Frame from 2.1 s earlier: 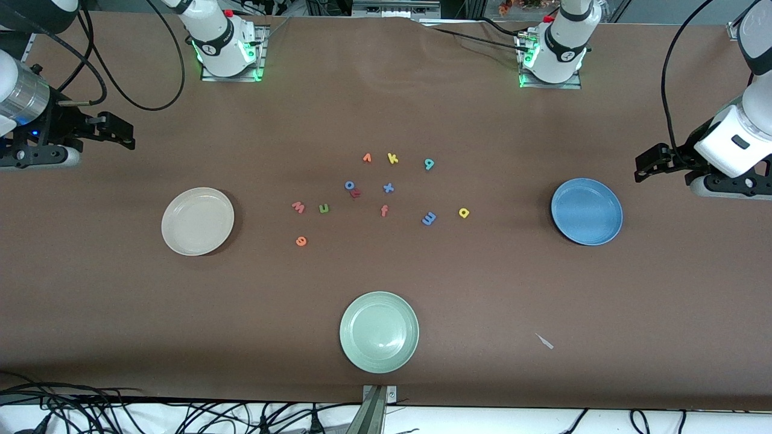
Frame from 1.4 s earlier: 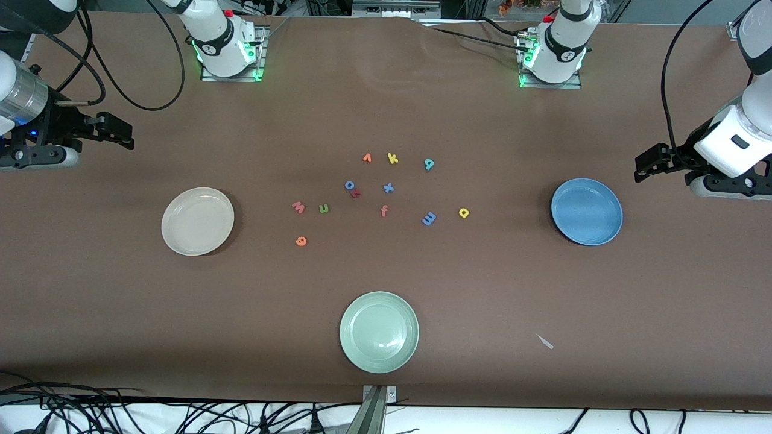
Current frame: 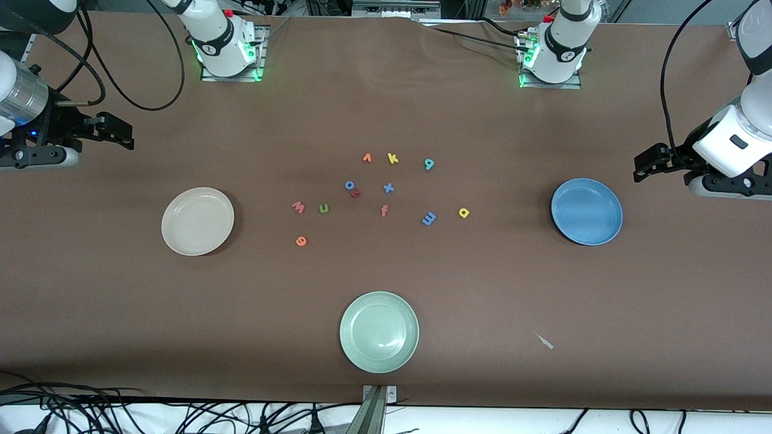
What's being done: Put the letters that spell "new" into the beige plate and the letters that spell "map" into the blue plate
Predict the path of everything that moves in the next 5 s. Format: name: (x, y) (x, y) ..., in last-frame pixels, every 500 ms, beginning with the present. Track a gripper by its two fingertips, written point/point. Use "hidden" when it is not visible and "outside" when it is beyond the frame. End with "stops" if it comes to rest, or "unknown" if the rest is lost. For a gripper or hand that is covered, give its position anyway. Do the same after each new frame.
robot's left gripper: (636, 177)/(682, 180) (636, 177)/(682, 180) (636, 177)/(682, 180) (636, 177)/(682, 180) (636, 177)/(682, 180) (636, 177)/(682, 180) (625, 176)/(672, 180) (549, 169)/(591, 182) (477, 178)/(512, 195) (417, 192)/(449, 203) (408, 204)/(437, 215)
robot's right gripper: (84, 148)/(131, 146) (84, 148)/(131, 146) (84, 148)/(131, 146) (84, 148)/(131, 146) (84, 148)/(131, 146) (84, 148)/(131, 146) (84, 148)/(131, 146) (84, 149)/(131, 146) (107, 168)/(152, 163) (179, 195)/(219, 186) (218, 217)/(254, 205)

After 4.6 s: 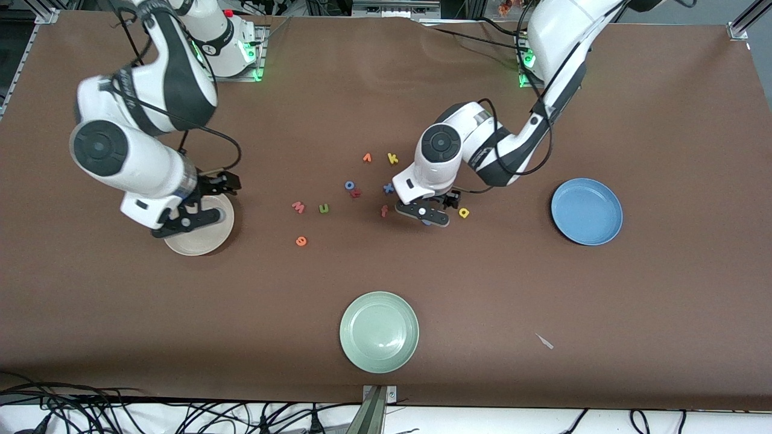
robot's left gripper: (411, 195)/(443, 205) (408, 205)/(437, 216) (411, 207)/(438, 218) (419, 213)/(433, 219) (433, 217)/(441, 221) (480, 214)/(490, 218) (561, 225)/(570, 232) (580, 215)/(588, 223) (573, 218)/(579, 224) (571, 208)/(592, 229) (531, 190)/(562, 208)
robot's right gripper: (195, 203)/(233, 192) (224, 219)/(259, 208) (248, 218)/(278, 204) (262, 221)/(289, 202) (277, 217)/(302, 198) (281, 216)/(305, 197) (287, 214)/(303, 201) (293, 210)/(300, 205) (284, 211)/(292, 205) (234, 216)/(243, 212) (212, 223)/(221, 219)

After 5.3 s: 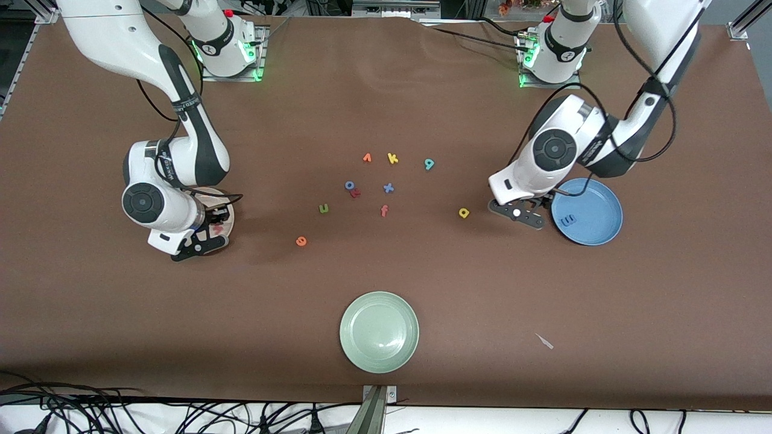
robot's left gripper: (497, 191)/(529, 203) (448, 195)/(478, 202) (452, 203)/(478, 210) (451, 207)/(472, 213) (459, 211)/(469, 213) (505, 207)/(515, 211) (564, 210)/(572, 217) (585, 205)/(593, 213) (588, 204)/(596, 211) (577, 198)/(601, 220) (521, 179)/(549, 197)
robot's right gripper: (207, 226)/(220, 222) (223, 226)/(256, 221) (272, 214)/(304, 215) (305, 207)/(336, 209) (310, 208)/(337, 209) (314, 208)/(334, 209) (318, 208)/(330, 209) (320, 209)/(329, 210) (299, 214)/(309, 215) (243, 216)/(254, 215) (210, 220)/(220, 220)

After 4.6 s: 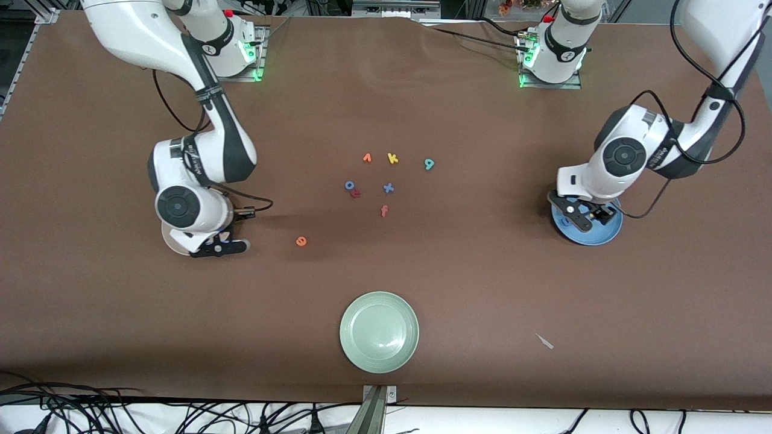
teal letter p: (428, 164) (428, 164) (428, 164) (428, 164) hidden hidden hidden hidden hidden hidden (575, 207)
robot's left gripper: (567, 193)/(592, 216) (507, 175)/(536, 191) (450, 152)/(478, 167) (425, 145)/(452, 158) (420, 155)/(446, 166) (419, 158)/(440, 169) (426, 161)/(433, 165) (442, 164)/(450, 168) (487, 174)/(495, 179) (559, 188)/(566, 196) (580, 200)/(586, 208)
robot's right gripper: (230, 217)/(240, 216) (205, 223)/(215, 222) (202, 228)/(232, 226) (235, 228)/(267, 230) (271, 234)/(300, 241) (280, 235)/(310, 242) (287, 237)/(310, 243) (294, 241)/(309, 244) (300, 242)/(309, 244) (280, 241)/(290, 241) (223, 235)/(233, 232)

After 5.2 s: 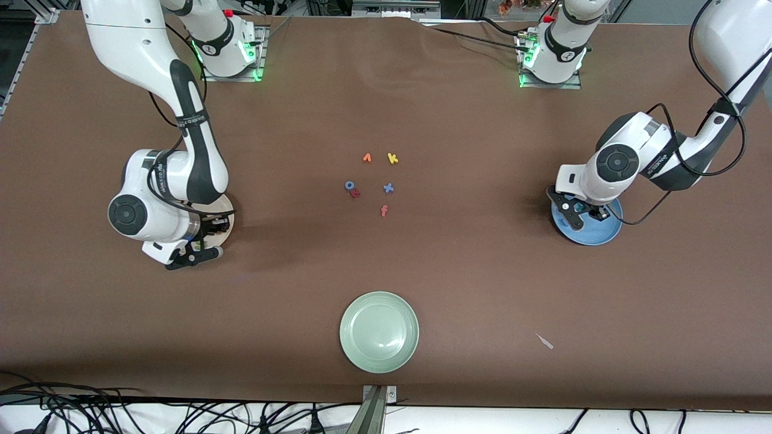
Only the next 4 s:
robot's left gripper: (579, 200)/(585, 208) (564, 192)/(582, 210) (582, 186)/(613, 208) (584, 174)/(624, 195) (595, 172)/(633, 181) (613, 170)/(658, 175) (618, 160)/(663, 163) (614, 159)/(660, 165) (618, 153)/(664, 161)
robot's right gripper: (213, 232)/(223, 229) (202, 231)/(232, 224) (223, 213)/(257, 210) (209, 199)/(247, 194) (165, 182)/(207, 175) (106, 140)/(152, 136) (93, 142)/(138, 140) (90, 151)/(137, 149) (89, 151)/(137, 149)

